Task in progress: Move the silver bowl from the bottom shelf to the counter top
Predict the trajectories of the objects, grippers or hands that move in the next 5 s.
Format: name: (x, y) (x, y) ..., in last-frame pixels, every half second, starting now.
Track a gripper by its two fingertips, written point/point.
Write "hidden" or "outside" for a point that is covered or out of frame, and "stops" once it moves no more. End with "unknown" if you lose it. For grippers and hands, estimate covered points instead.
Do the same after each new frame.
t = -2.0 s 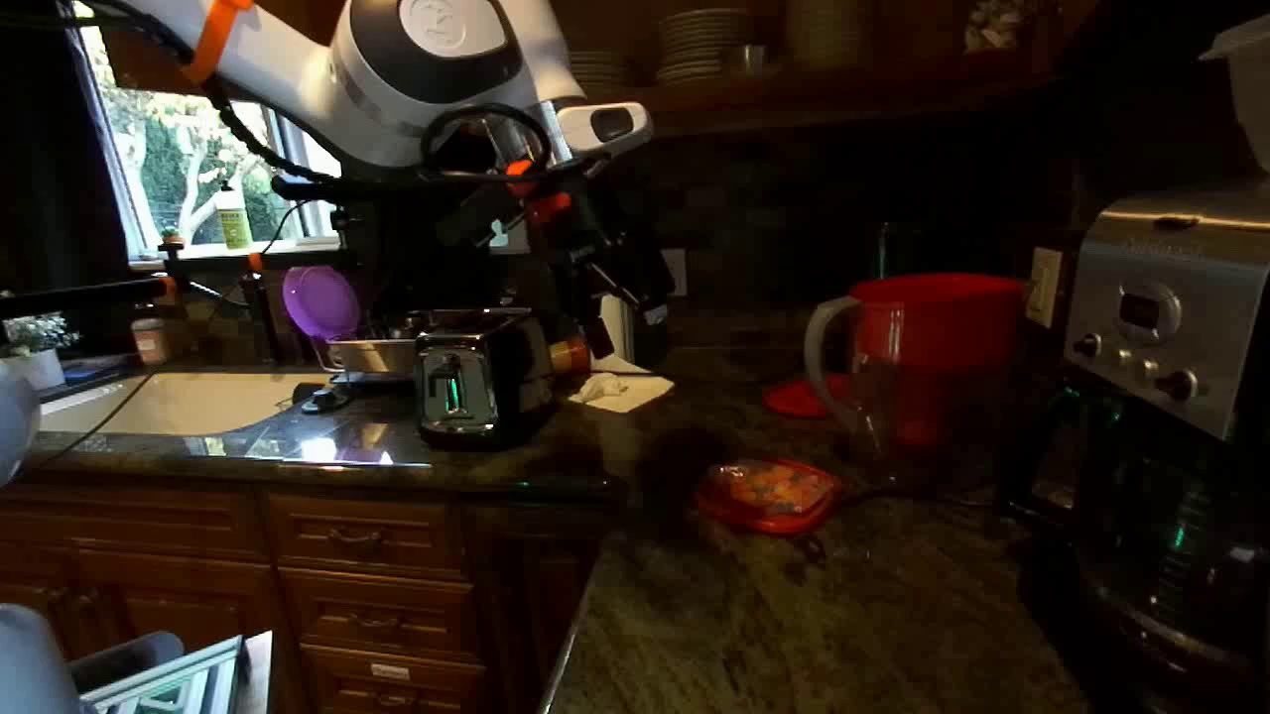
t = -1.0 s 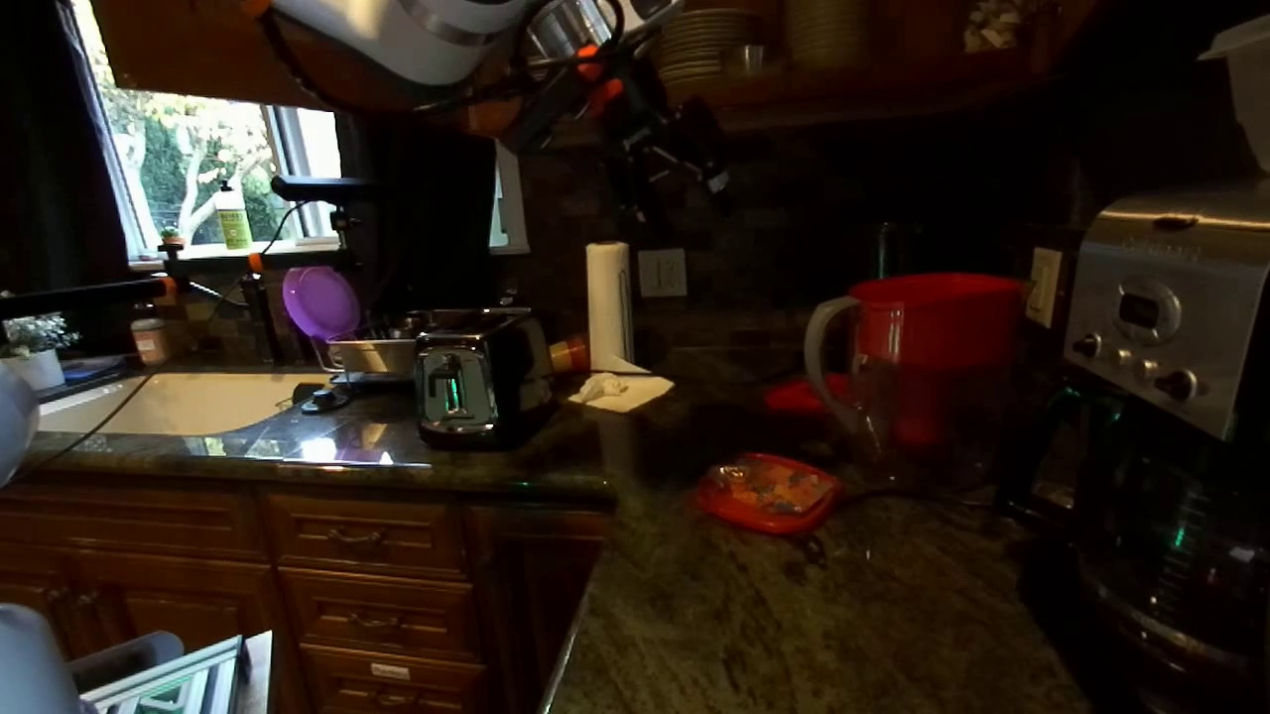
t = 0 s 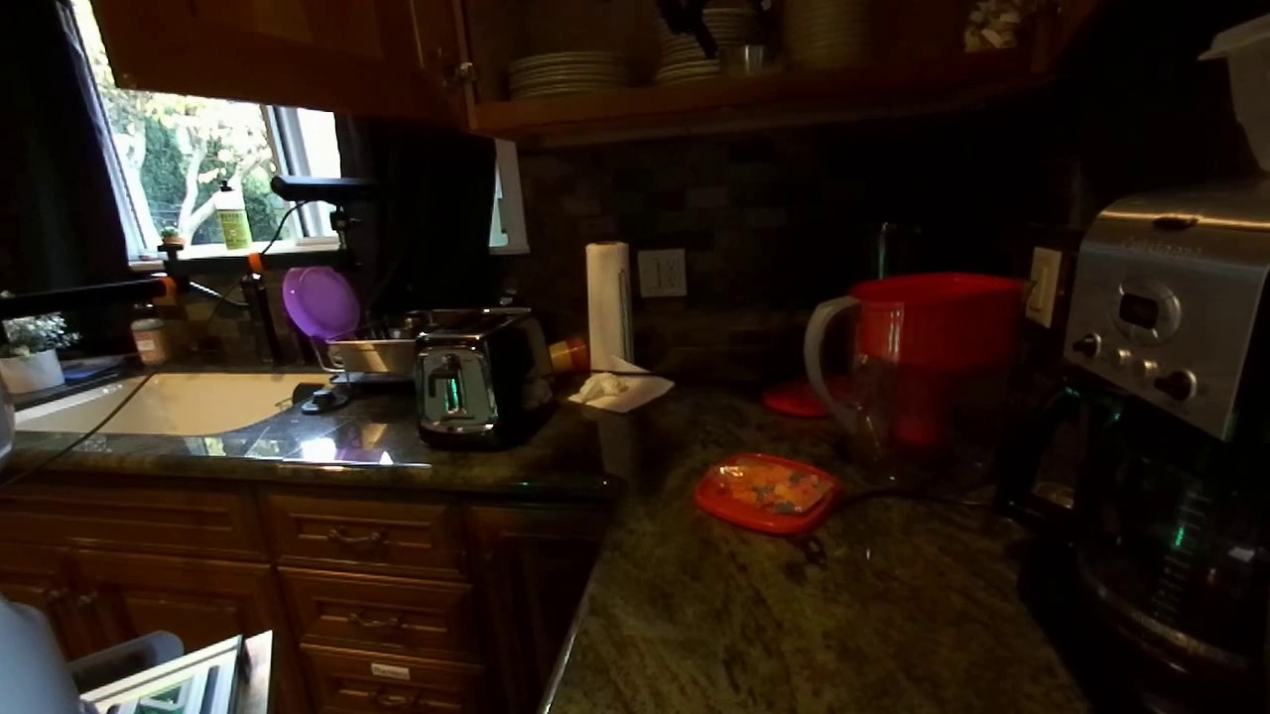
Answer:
gripper: (776, 23)/(719, 48) (770, 13)/(716, 33) (749, 20)/(705, 25) (770, 24)/(729, 28) (751, 53)/(711, 51) (745, 32)/(705, 27) (753, 58)/(714, 53) (754, 73)/(715, 69) stops

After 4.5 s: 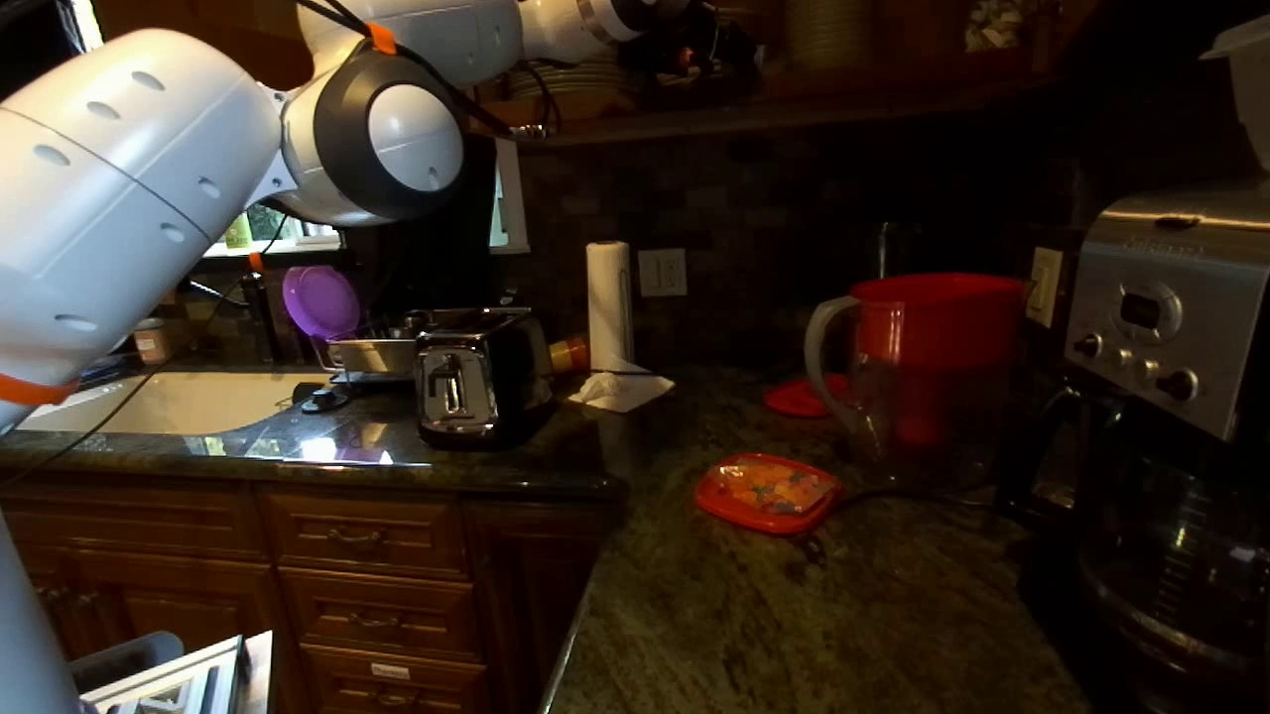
gripper: (754, 73)/(715, 70) (754, 73)/(715, 69) (754, 73)/(715, 69) (755, 59)/(716, 55) (762, 50)/(722, 47) outside outside outside/(734, 0) (773, 12)/(731, 15) (746, 42)/(727, 26) (735, 47)/(730, 22)

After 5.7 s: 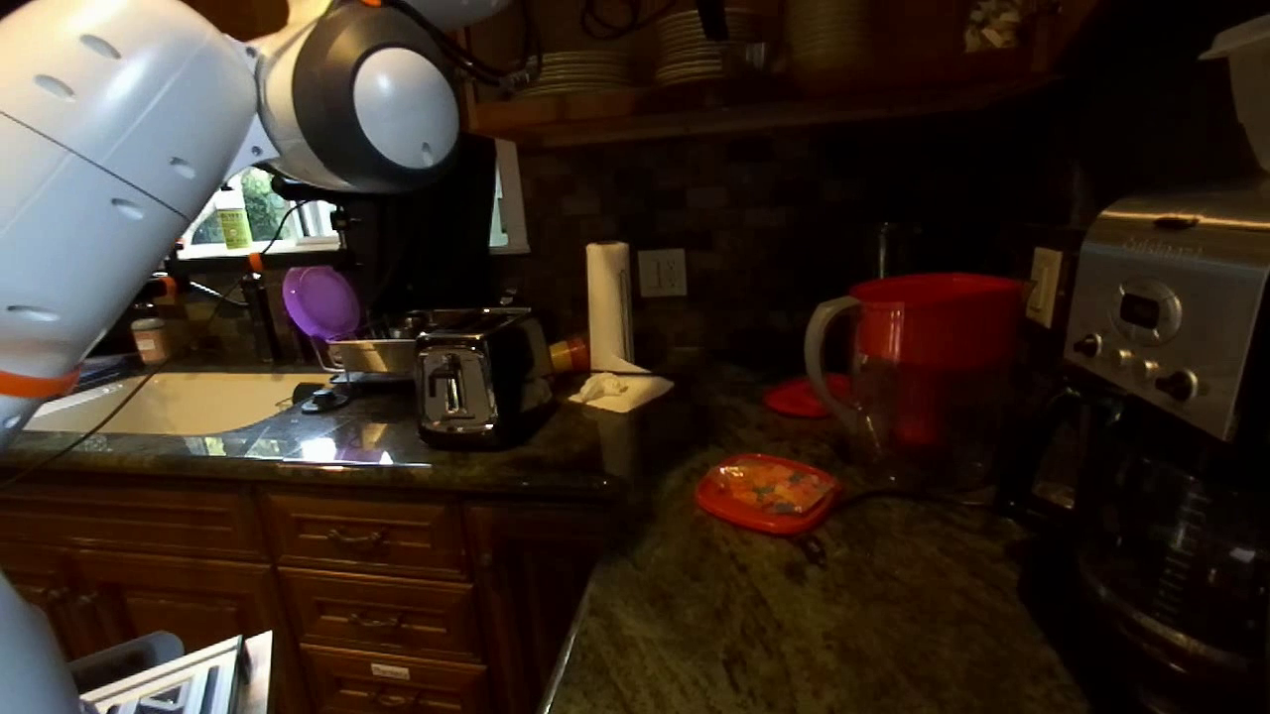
silver bowl: (746, 59) (746, 59) (746, 58) (747, 51) (748, 44) (745, 31) (730, 4) hidden hidden hidden (725, 12)
gripper: (727, 36)/outside (727, 60)/(729, 10) (737, 66)/(737, 22) (739, 63)/(739, 48) (747, 73)/(747, 72) (740, 53)/(740, 52) outside outside outside outside (706, 7)/(708, 7)

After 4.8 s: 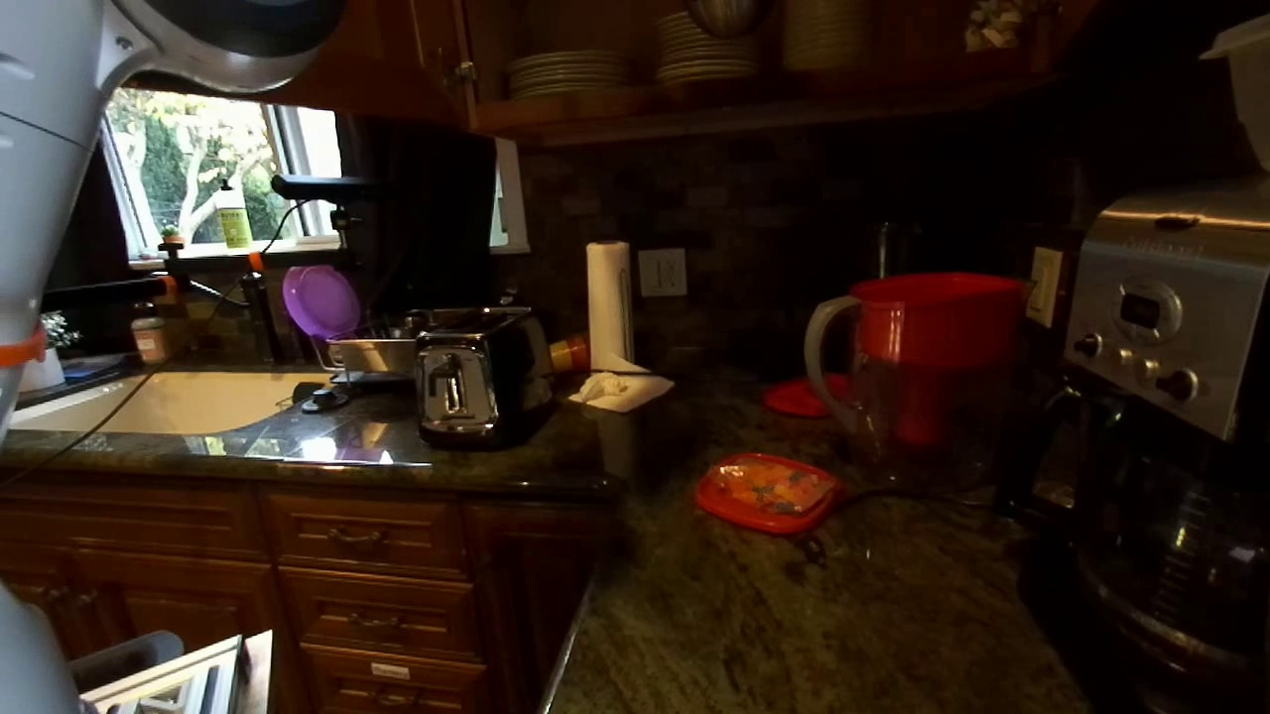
silver bowl: (724, 8) (726, 17) (764, 30) (777, 71) (775, 110) (769, 131) (718, 165) (677, 206) (679, 223) (687, 250) (682, 281)
gripper: outside (706, 5)/(707, 5) (734, 21)/(735, 20) (738, 49)/(740, 49) (750, 102)/(752, 102) (747, 112)/(748, 112) (702, 140)/(704, 140) (669, 196)/(669, 196) (682, 198)/(683, 198) (698, 248)/(699, 248) (696, 288)/(695, 288)

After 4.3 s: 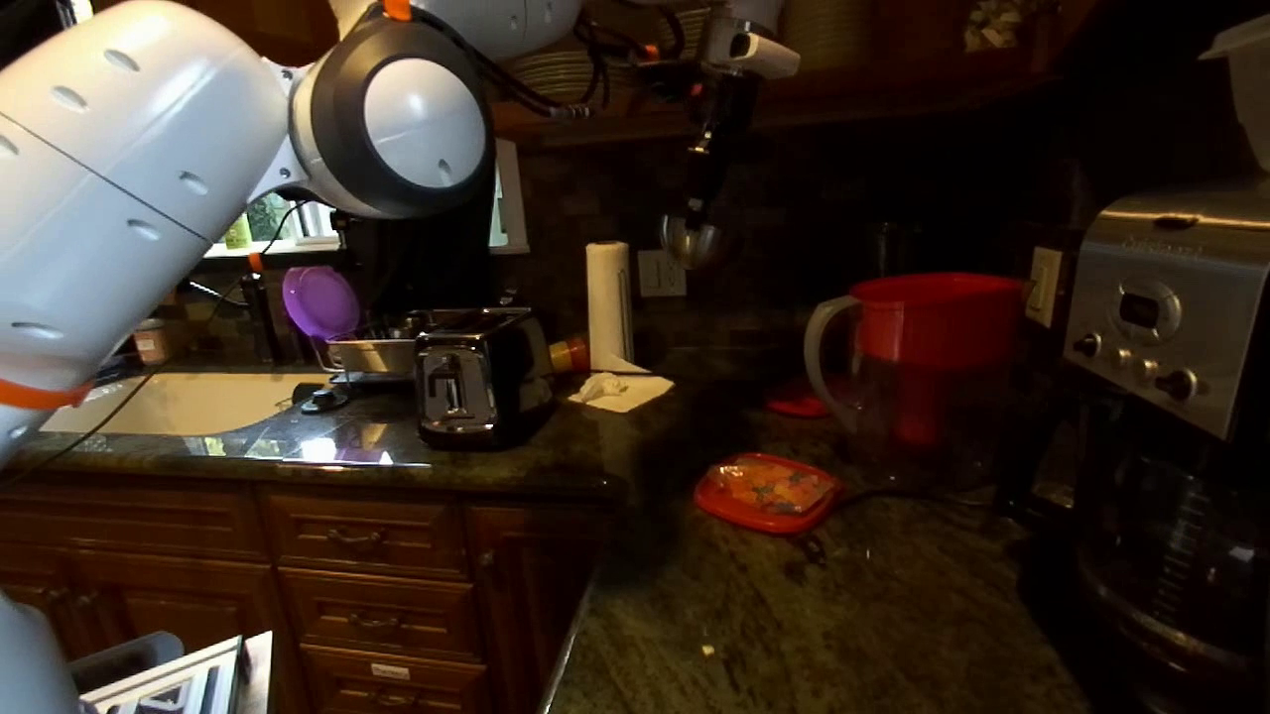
silver bowl: (689, 240) (683, 270) (678, 301) (679, 326) (691, 341) (702, 352) (707, 360) (703, 368) (701, 375) stops
gripper: (697, 230)/(698, 230) (696, 280)/(696, 280) (701, 292)/(700, 292) (695, 329)/(695, 328) (719, 339)/(718, 339) (732, 339)/(731, 339) (729, 360)/(729, 359) (719, 370)/(718, 369) (718, 377)/(717, 377) stops

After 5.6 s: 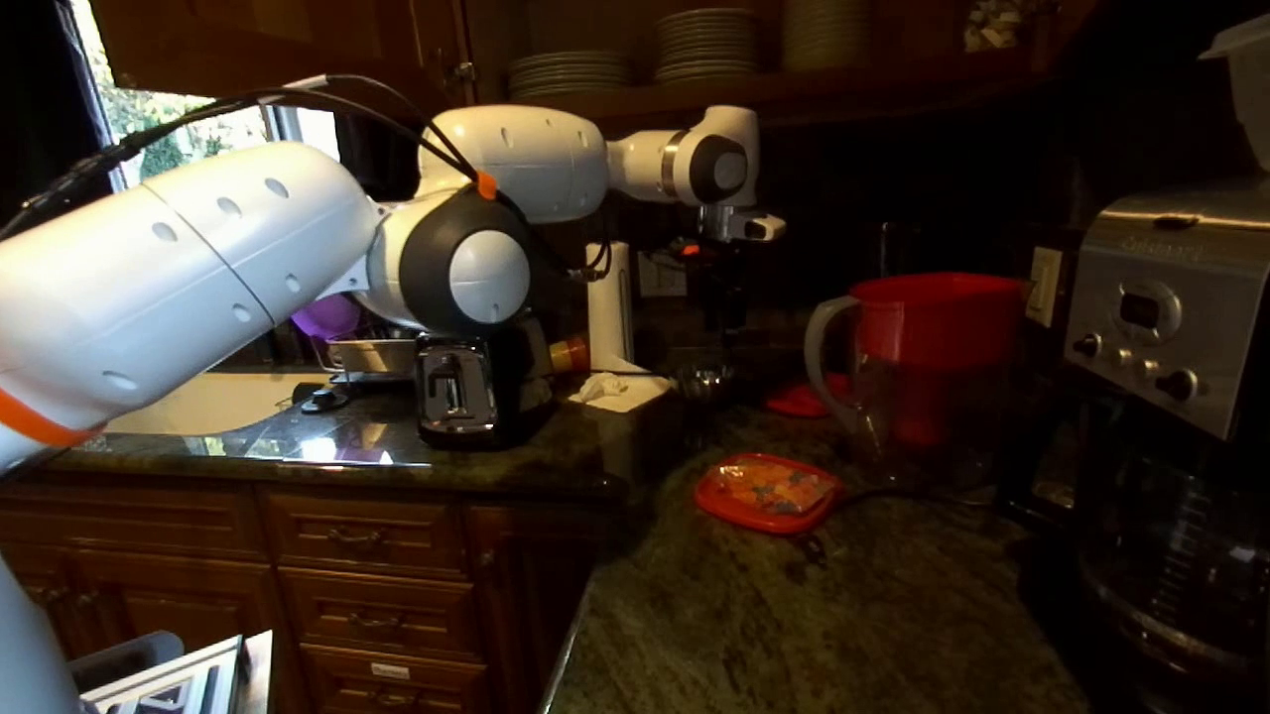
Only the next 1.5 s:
gripper: (731, 346)/(714, 331) (753, 267)/(716, 257) (771, 168)/(722, 168) (757, 150)/(705, 149)

